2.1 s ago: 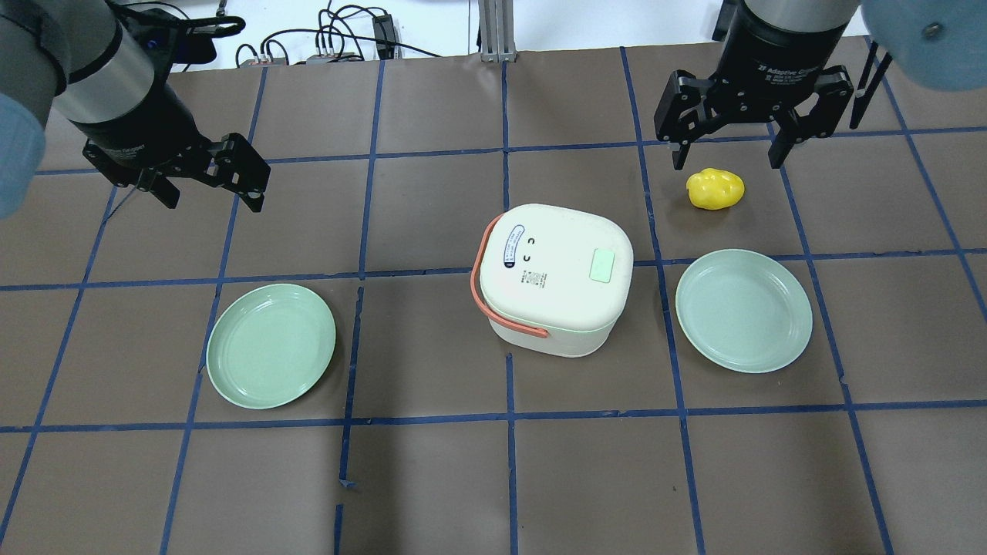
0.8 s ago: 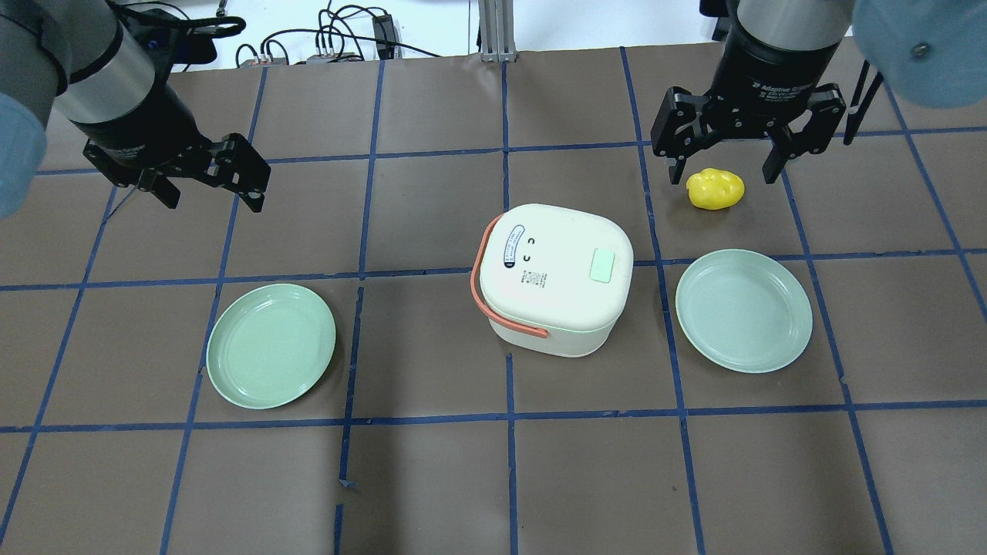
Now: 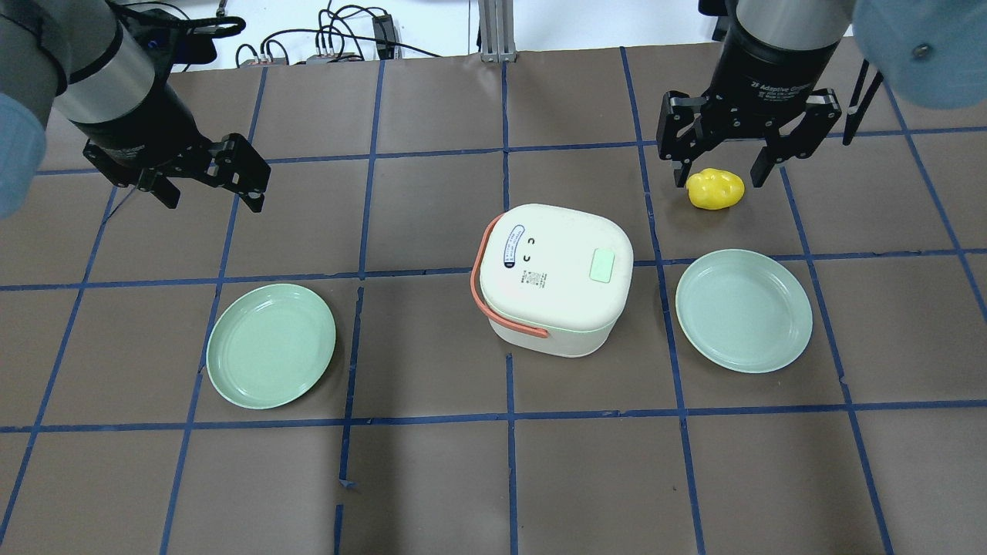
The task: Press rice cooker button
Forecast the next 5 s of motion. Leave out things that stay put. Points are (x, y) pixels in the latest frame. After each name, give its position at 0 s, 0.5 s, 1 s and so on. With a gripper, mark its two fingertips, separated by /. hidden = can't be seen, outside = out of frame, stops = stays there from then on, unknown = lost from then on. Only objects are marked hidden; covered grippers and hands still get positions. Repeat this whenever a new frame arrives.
robot's right gripper: (680, 178)/(755, 178) (685, 181)/(700, 182) (645, 200)/(646, 200) (620, 227)/(620, 227) (615, 239)/(615, 239) (604, 258)/(604, 258) (602, 259)/(602, 259) (603, 260)/(603, 261) (604, 266)/(604, 266) stops

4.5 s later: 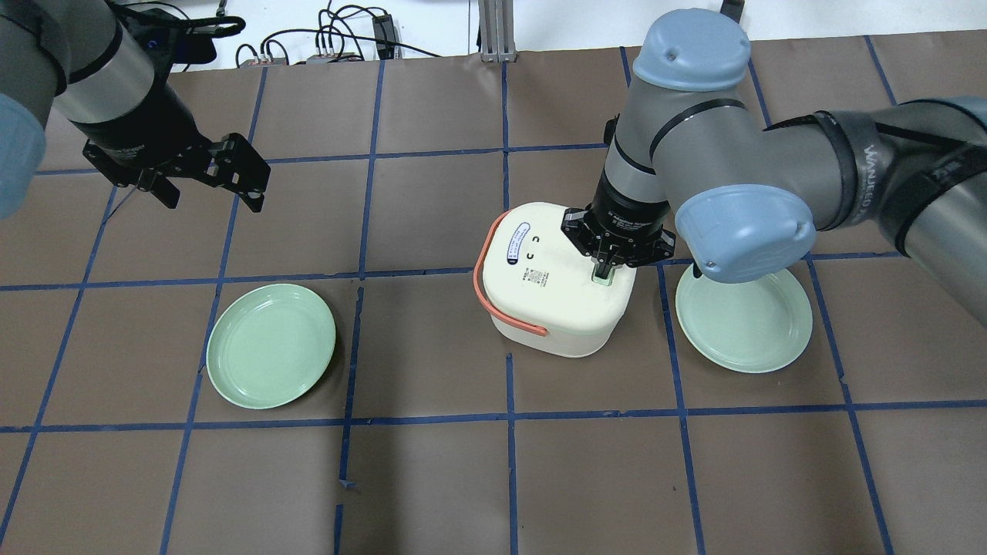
robot's right gripper: (604, 270)/(604, 270) (603, 269)/(603, 270) (602, 267)/(603, 268) (602, 268)/(603, 268) (601, 267)/(602, 267) (604, 242)/(604, 242) (621, 210)/(622, 210) (712, 153)/(719, 153) (735, 131)/(799, 123) (688, 131)/(773, 131) (701, 135)/(788, 138)

